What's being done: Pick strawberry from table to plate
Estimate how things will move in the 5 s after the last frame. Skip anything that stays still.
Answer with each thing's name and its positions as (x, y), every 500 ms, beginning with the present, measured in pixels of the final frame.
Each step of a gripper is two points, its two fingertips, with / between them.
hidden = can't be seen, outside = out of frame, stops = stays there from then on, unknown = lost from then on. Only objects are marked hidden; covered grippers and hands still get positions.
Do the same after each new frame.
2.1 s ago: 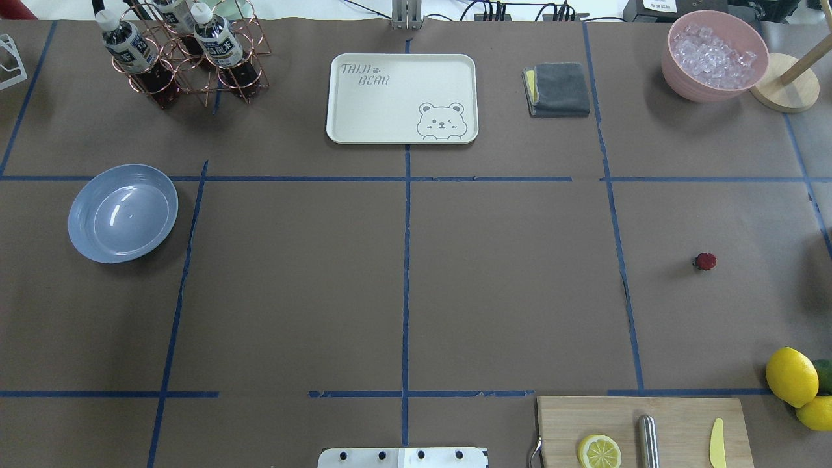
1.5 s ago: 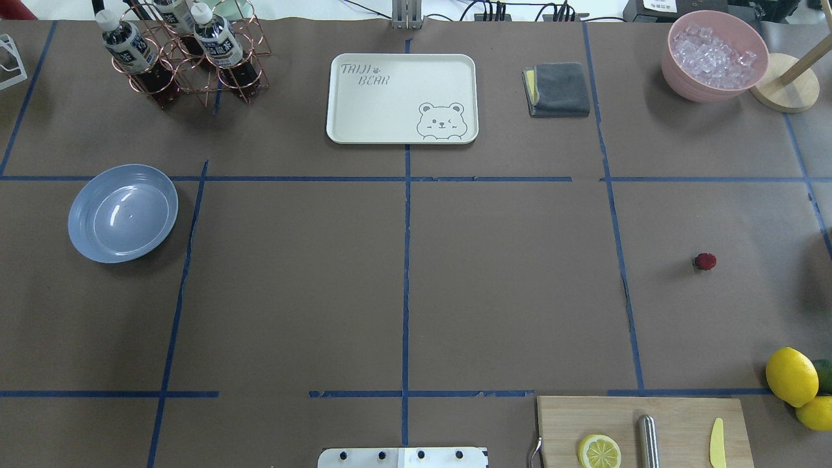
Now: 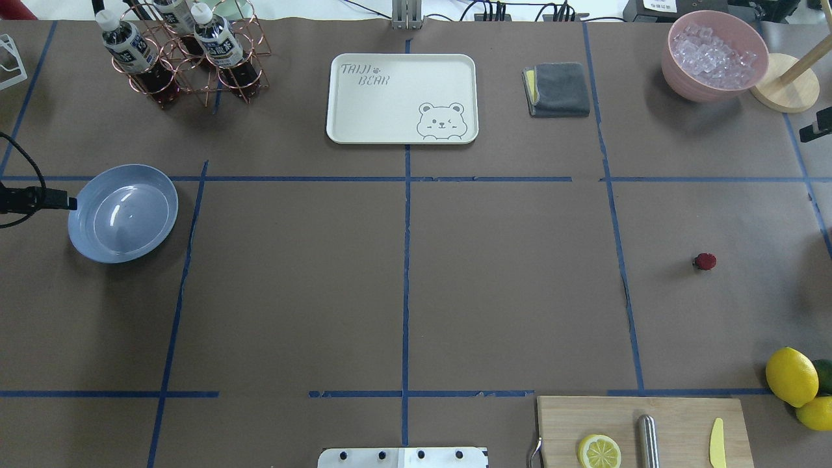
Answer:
blue plate: (123, 213) (123, 213) (124, 213) (128, 198) (133, 184) (138, 170) (274, 167) (377, 203) (413, 234) (413, 251) (413, 252)
robot's left gripper: (26, 209)/(69, 206) (48, 207)/(87, 205) (61, 209)/(88, 208) (76, 210)/(79, 210) (75, 212)/(77, 212) (80, 182)/(82, 181) (230, 183)/(232, 181) (339, 222)/(341, 221) (359, 252)/(362, 252) (356, 257)/(364, 255) (325, 240)/(371, 231)
robot's right gripper: (802, 137)/outside (801, 135)/outside (801, 134)/outside (801, 135)/outside (801, 135)/outside (801, 136)/outside (783, 141)/(828, 148) (723, 168)/(768, 176) (710, 198)/(755, 205) (707, 208)/(752, 215) (689, 226)/(735, 230)

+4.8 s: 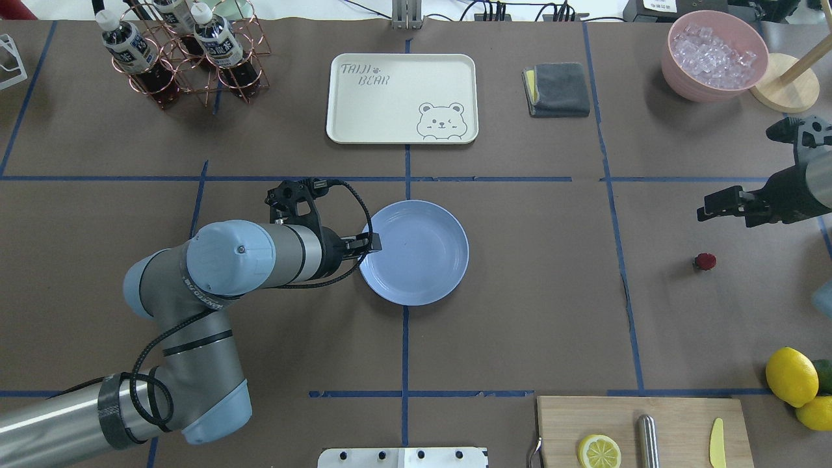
red strawberry: (705, 261) (705, 261) (705, 261) (705, 261) (704, 259) (702, 251) (645, 220) hidden hidden hidden hidden
robot's left gripper: (342, 252)/(372, 245) (313, 223)/(361, 213) (297, 212)/(346, 202) (291, 211)/(339, 201) (284, 213)/(332, 205) (280, 208)/(328, 200) (216, 171)/(266, 168) (89, 138)/(143, 150) outside/(13, 133) outside outside
robot's right gripper: (699, 216)/(744, 222) (683, 243)/(729, 245) (686, 259)/(733, 259) (688, 262)/(731, 262) (693, 263)/(716, 263) (691, 254)/(707, 254) (664, 211)/(682, 213) (515, 213)/(534, 214) (417, 247)/(434, 249) (396, 255)/(413, 257) (398, 248)/(414, 249)

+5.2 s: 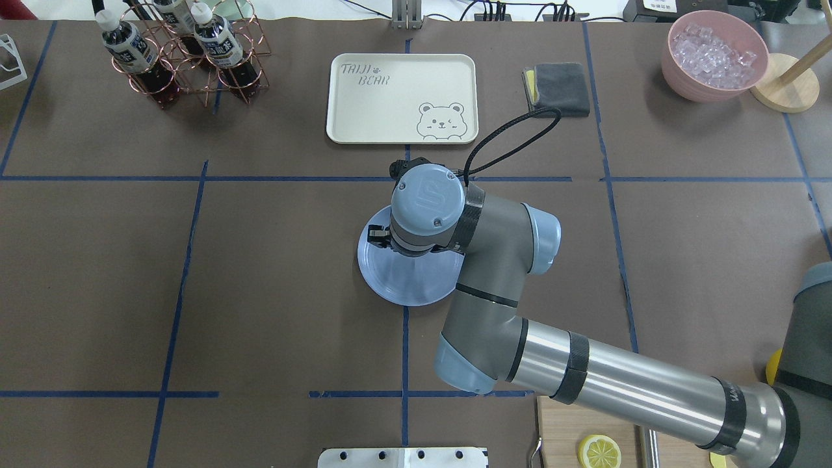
robot's right gripper: (398, 247)/(415, 248) (386, 234)/(433, 238) (445, 183)/(499, 185) (633, 135)/(687, 126) (827, 145)/outside outside outside outside stops

